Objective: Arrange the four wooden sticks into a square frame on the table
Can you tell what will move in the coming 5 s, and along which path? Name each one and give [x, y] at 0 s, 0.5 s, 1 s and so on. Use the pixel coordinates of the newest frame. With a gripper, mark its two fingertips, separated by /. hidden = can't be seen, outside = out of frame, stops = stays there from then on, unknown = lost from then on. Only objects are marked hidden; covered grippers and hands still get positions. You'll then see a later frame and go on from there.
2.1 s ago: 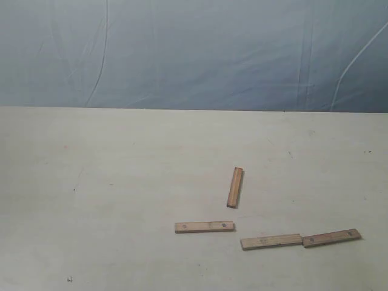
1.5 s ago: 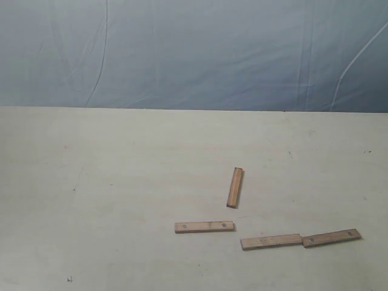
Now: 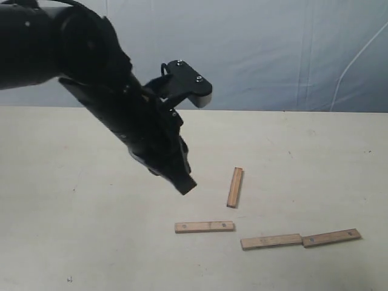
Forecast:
plain wooden stick: [235, 188] [235, 188] [235, 188] [233, 187] [231, 184] [216, 186] [201, 224] [189, 244] [184, 236] [166, 212] [149, 192]
wooden stick with two magnets: [204, 227] [204, 227] [204, 227] [204, 227] [204, 227] [204, 227] [204, 227] hidden [207, 226] hidden [169, 179]
robot's left gripper: [180, 168]/[186, 177] [211, 159]/[238, 169] [224, 175]/[249, 183] [220, 183]/[244, 191] [227, 179]/[237, 181] [214, 182]/[227, 184] [191, 232]/[204, 231] [184, 238]/[198, 237] [181, 242]/[195, 241] [165, 200]/[178, 200] [138, 183]/[149, 182]

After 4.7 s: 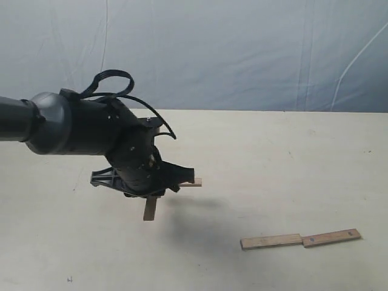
plain wooden stick: [152, 197] [146, 189] [145, 195] stops
wooden stick with two magnets: [175, 182] [166, 177] stops
plain wooden stick: [271, 242] [271, 242] [271, 242] [271, 242] [271, 242] [271, 242] [271, 242] [271, 242] [271, 242] [271, 242] [244, 204]
robot's left gripper: [148, 195]/[160, 194] [140, 186]/[152, 186] [135, 163]/[142, 163] [75, 142]/[76, 142] outside outside outside stops
robot's right gripper: outside outside outside outside outside outside outside [323, 166]/[323, 166] [279, 243]/[279, 210] [270, 258]/[267, 227] [237, 209]/[244, 201]

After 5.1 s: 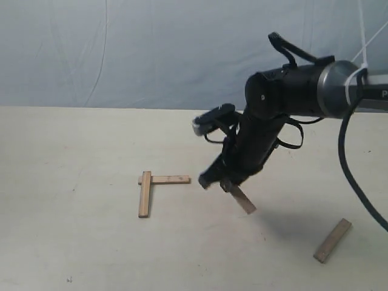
plain wooden stick: [145, 195] [145, 195] [145, 195] [145, 195] [149, 195] [203, 163] [279, 207] [308, 232] [277, 204] [224, 186] [172, 193]
wooden stick with two magnets: [164, 179] [164, 179] [164, 179] [164, 179] [164, 178] [206, 144] [267, 186] [293, 211] [272, 184] [230, 166] [186, 177]
plain wooden stick: [235, 192] [175, 192] [180, 197] [179, 198] [181, 193] [231, 152] [299, 185] [323, 206] [299, 189] [253, 179] [203, 190]
wooden stick with two magnets: [333, 241] [333, 241] [333, 241] [333, 241] [333, 241] [333, 241] [333, 241] [336, 239] [303, 213] [247, 200] [193, 209]
robot's right gripper: [223, 189]/[233, 184] [169, 184]/[181, 185] [175, 191]/[186, 192] [174, 193]/[185, 194] [176, 188]/[187, 188] [212, 139]/[223, 137] [294, 184]/[303, 178] [316, 203]/[323, 196] [313, 206]/[321, 200] [244, 173]/[255, 173] [196, 186]/[207, 187]

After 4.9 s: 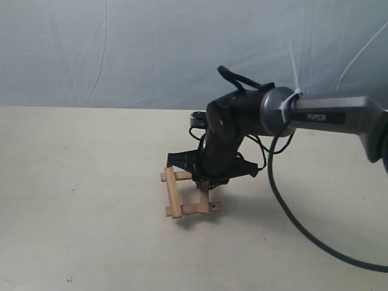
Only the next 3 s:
robot's right gripper: [200, 185]/[212, 186] [188, 186]/[213, 191] [304, 184]/[304, 184] outside outside outside outside

